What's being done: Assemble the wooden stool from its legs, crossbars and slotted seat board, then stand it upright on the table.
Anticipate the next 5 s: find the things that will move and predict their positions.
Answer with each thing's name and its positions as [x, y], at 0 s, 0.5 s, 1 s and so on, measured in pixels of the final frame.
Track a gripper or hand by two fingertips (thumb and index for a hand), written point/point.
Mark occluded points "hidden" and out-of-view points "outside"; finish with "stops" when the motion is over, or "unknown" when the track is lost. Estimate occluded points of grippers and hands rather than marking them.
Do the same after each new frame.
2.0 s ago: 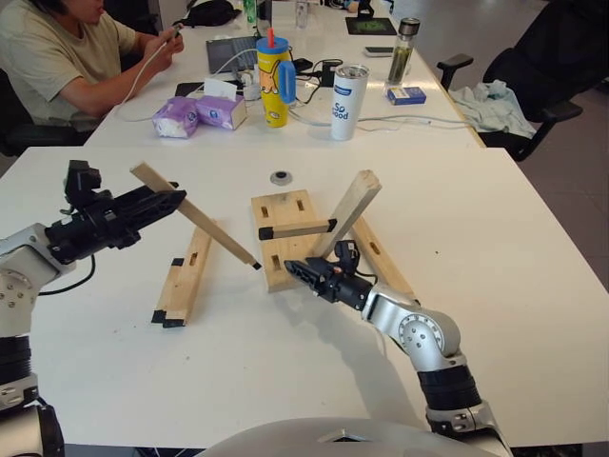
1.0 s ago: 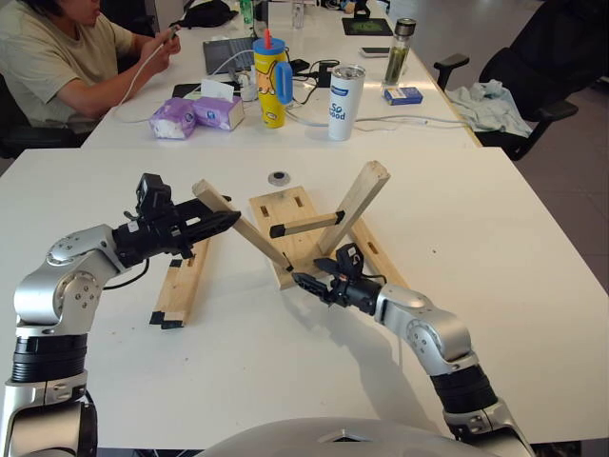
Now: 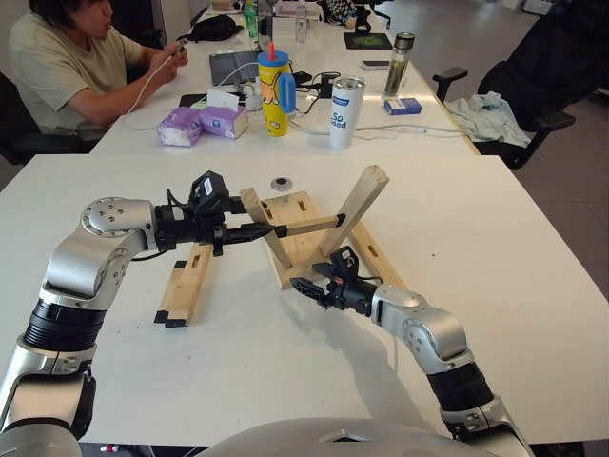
wooden stool leg: [265, 228] [270, 224] [274, 221] [273, 219] [271, 218] [271, 218] [270, 219] [271, 220] [271, 219] [271, 218] [253, 220]
left gripper: [275, 228]/[265, 204] [279, 223]/[270, 201] [283, 219]/[275, 198] [277, 231]/[270, 209] [247, 213]/[235, 185] [295, 160]/[266, 136] outside [308, 129]/[257, 126] [250, 73]/[187, 60] [216, 179]/[156, 168] [199, 205]/[150, 187]
right gripper: [289, 280]/[311, 266] [291, 182]/[308, 171] [295, 178]/[308, 174] [299, 233]/[307, 234] [298, 253]/[305, 253] [296, 255]/[303, 253] [296, 257]/[303, 255] [297, 259]/[303, 257] [320, 231]/[326, 228] [442, 163]/[447, 160] [375, 199]/[381, 194]
hand (person's right) on the left: [178, 44]/[185, 49] [181, 47]/[188, 51] [184, 47]/[191, 51] [181, 48]/[190, 59] [180, 45]/[191, 61] [179, 46]/[190, 62] [177, 50]/[188, 65] [181, 57]/[191, 73] [178, 46]/[189, 61] [176, 43]/[187, 59] [175, 39]/[181, 45]
hand (person's left) on the right: [177, 42]/[186, 46] [180, 45]/[189, 48] [183, 45]/[192, 49] [178, 41]/[185, 43] [174, 34]/[182, 37] [172, 34]/[179, 38] outside [175, 49]/[182, 53] [168, 36]/[176, 40] [167, 32]/[175, 36] [167, 32]/[177, 34]

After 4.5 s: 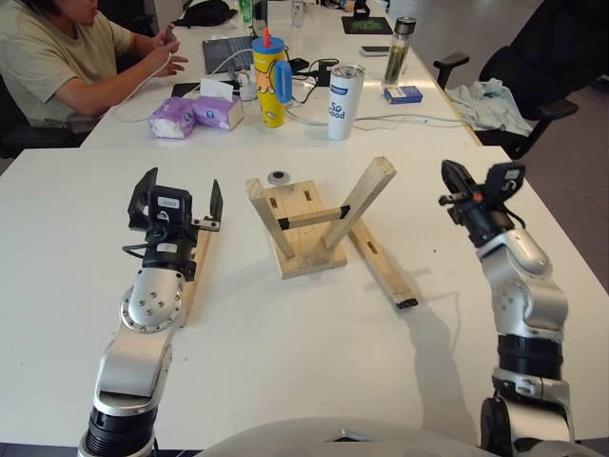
slotted wooden seat board: [300, 228] [294, 232] [280, 245] [271, 258] [274, 257] [279, 254] [284, 255] stops
wooden stool leg: [271, 218] [253, 220] [215, 219] [192, 220] [200, 208] [214, 195] [226, 188] [235, 182] stops
wooden stool leg: [360, 203] [345, 215] [297, 244] [262, 261] [250, 258] [242, 250] [230, 245] [222, 240] stops
wooden crossbar with black ends: [315, 217] [298, 224] [257, 239] [228, 246] [227, 233] [232, 219] [234, 215] [236, 212] stops
left gripper: [216, 179]/[156, 168] [199, 205]/[150, 187] [211, 316]/[194, 280] [236, 348]/[224, 310] [249, 331]/[228, 298] [256, 312]/[227, 283] [250, 308]/[220, 281] [235, 292]/[206, 265] [194, 244]/[165, 217] [175, 273]/[141, 257] [177, 287]/[146, 272]
right gripper: [442, 163]/[447, 160] [375, 199]/[381, 194] [311, 229]/[316, 218] [309, 234]/[315, 229] [315, 242]/[321, 239] [318, 252]/[323, 248] [316, 262]/[322, 257] [317, 261]/[324, 257] [337, 225]/[344, 222] [384, 209]/[389, 206] [385, 201]/[390, 198]
hand (person's right) on the left: [176, 43]/[187, 59] [175, 39]/[181, 45] [177, 34]/[182, 39] [175, 33]/[180, 37] [178, 32]/[184, 37] [181, 32]/[188, 37] [179, 37]/[186, 42] [177, 41]/[183, 45] [175, 40]/[180, 44] [173, 39]/[179, 44] [178, 36]/[184, 40]
hand (person's left) on the right: [167, 32]/[175, 36] [167, 32]/[177, 34] [173, 31]/[182, 33] [173, 30]/[180, 33] [176, 29]/[184, 32] [179, 29]/[188, 33] [176, 32]/[184, 35] [172, 34]/[181, 37] [169, 33]/[177, 36] [167, 33]/[177, 37] [175, 32]/[184, 34]

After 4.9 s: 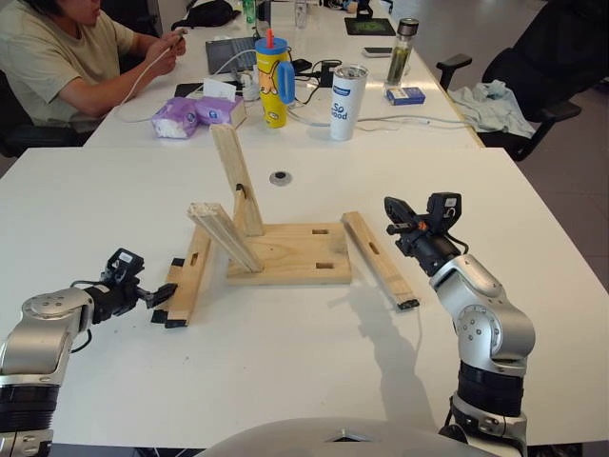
wooden crossbar with black ends: [168, 290] [166, 290] [160, 274] [137, 159] [262, 105] [280, 119] [294, 130] [309, 140] [373, 190] [394, 221] [388, 227]
left gripper: [177, 285]/[144, 268] [178, 295]/[155, 284] [167, 279]/[154, 272] [147, 164]/[128, 158] [268, 118]/[252, 97] [288, 130]/[273, 109] [304, 139]/[289, 115] [287, 124]/[261, 94] [185, 71]/[142, 55] [144, 62]/[97, 53] [143, 72]/[97, 63]
right gripper: [384, 200]/[389, 197] [387, 206]/[392, 203] [414, 192]/[420, 189] [384, 153]/[400, 153] [343, 100]/[356, 103] [327, 94]/[343, 93] [316, 88]/[333, 85] [332, 99]/[349, 96] [388, 160]/[403, 155] [404, 195]/[418, 189] [392, 202]/[404, 196]

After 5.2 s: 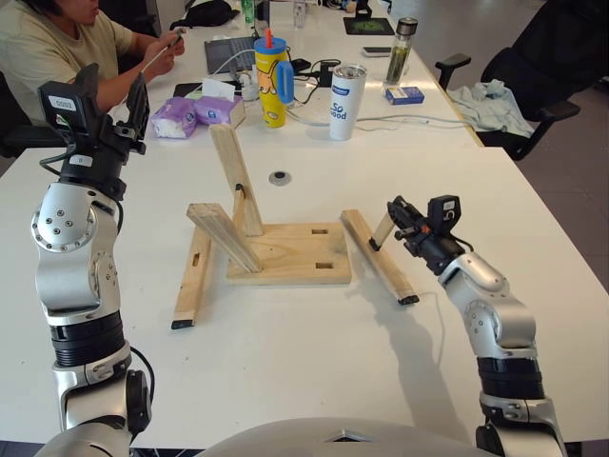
slotted wooden seat board: [288, 253] [288, 253] [288, 253] [288, 253] [288, 253] [288, 253] [289, 249] [302, 223] [313, 208] [312, 213] [308, 219]
wooden stool leg: [237, 180] [237, 180] [237, 180] [237, 180] [237, 180] [237, 180] [232, 180] [238, 194] [246, 200] [243, 218] [238, 245]
wooden stool leg: [226, 237] [226, 237] [226, 237] [226, 237] [226, 237] [226, 237] [230, 250] [245, 266] [254, 270] [254, 278] [253, 290]
wooden crossbar with black ends: [238, 209] [238, 209] [238, 209] [238, 209] [238, 209] [238, 209] [237, 216] [248, 229] [257, 234] [255, 247] [252, 265]
left gripper: [142, 72]/[96, 64] [146, 75]/[101, 66] [151, 78]/[106, 69] [154, 80]/[111, 71] [156, 82]/[113, 74] [150, 70]/[109, 64] [186, 194]/[166, 172] [210, 252]/[199, 226] [219, 231]/[206, 208] [217, 170]/[203, 149] [203, 108]/[185, 89]
right gripper: [387, 203]/[399, 196] [386, 169]/[400, 163] [384, 135]/[402, 130] [382, 117]/[402, 113] [375, 156]/[391, 152] [344, 138]/[362, 127] [337, 218]/[348, 206] [330, 271]/[337, 260] [310, 278]/[317, 266] [299, 276]/[307, 264] [296, 275]/[303, 258]
hand (person's right) on the left: [177, 32]/[182, 37] [173, 32]/[178, 39] [169, 32]/[174, 41] [165, 33]/[171, 43] [163, 33]/[169, 44] [165, 32]/[171, 42] stops
hand (person's left) on the right: [175, 30]/[183, 33] [177, 33]/[185, 33] [180, 35]/[187, 32] [182, 37]/[188, 32] [181, 38]/[187, 32] [182, 36]/[188, 32] [186, 37]/[192, 33] [184, 37]/[190, 33] [183, 38]/[189, 33] [180, 37]/[185, 33] [176, 36]/[181, 33]

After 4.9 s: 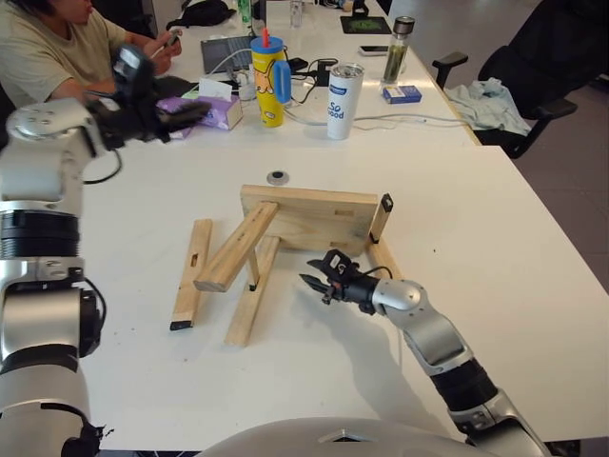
slotted wooden seat board: [307, 219] [312, 218] [313, 218] [313, 218] [308, 231] [296, 267] [304, 272] [304, 272] [304, 272] [304, 272] [297, 265]
wooden stool leg: [238, 246] [240, 245] [241, 245] [240, 244] [254, 193] [305, 172] [318, 176] stops
wooden stool leg: [252, 290] [255, 290] [255, 289] [254, 289] [242, 259] [232, 194] [244, 195] [243, 196] [243, 196] [243, 196] [241, 188]
wooden crossbar with black ends: [251, 266] [254, 265] [254, 265] [253, 264] [254, 227] [270, 192] [282, 194] [281, 194] [281, 194] [281, 194] [280, 189]
wooden stool leg: [192, 273] [195, 272] [195, 272] [195, 272] [192, 271] [180, 268] stops
left gripper: [211, 106]/[195, 86] [168, 119]/[144, 100] [175, 133]/[151, 115] [185, 138]/[161, 120] [180, 134]/[155, 117] [174, 142]/[148, 127] [191, 165]/[166, 149] [268, 242]/[251, 219] [327, 306]/[316, 278] [311, 319]/[304, 294] [290, 319]/[286, 296]
right gripper: [299, 274]/[306, 262] [285, 280]/[288, 243] [248, 285]/[247, 234] [228, 281]/[221, 237] [227, 191]/[236, 169] [301, 133]/[317, 128] [316, 149]/[335, 149] [329, 210]/[346, 203] [342, 256]/[357, 244] [354, 245]/[370, 236] [367, 241]/[384, 234]

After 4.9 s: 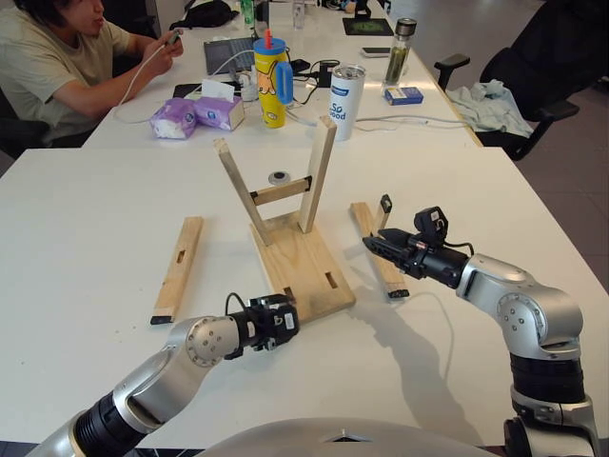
slotted wooden seat board: [301, 268] [285, 255] stops
wooden stool leg: [243, 191] [237, 174] stops
wooden crossbar with black ends: [281, 191] [276, 179] stops
wooden crossbar with black ends: [382, 219] [382, 219] [382, 220] [384, 217] [419, 123] [440, 47] [414, 83] [387, 119] [323, 149] [275, 171] [273, 189]
wooden stool leg: [379, 249] [379, 249] [379, 249] [379, 247] [373, 156] [360, 86] [337, 131] [314, 175] [266, 192] [229, 201] [226, 212]
left gripper: [297, 321]/[292, 299] [264, 309]/[263, 286] [272, 285]/[264, 259] [274, 255]/[261, 229] [269, 191]/[252, 171] [269, 142]/[253, 130] [277, 142]/[267, 132] [284, 143]/[281, 135] [249, 160]/[244, 153] [220, 179]/[212, 169] [224, 196]/[215, 182]
right gripper: [362, 239]/[378, 231] [390, 251]/[409, 247] [377, 254]/[400, 248] [371, 255]/[394, 249] [367, 179]/[390, 177] [358, 122]/[378, 121] [348, 169]/[363, 158] [339, 216]/[348, 195] [329, 272]/[336, 240] [316, 308]/[322, 268] [312, 301]/[316, 261]

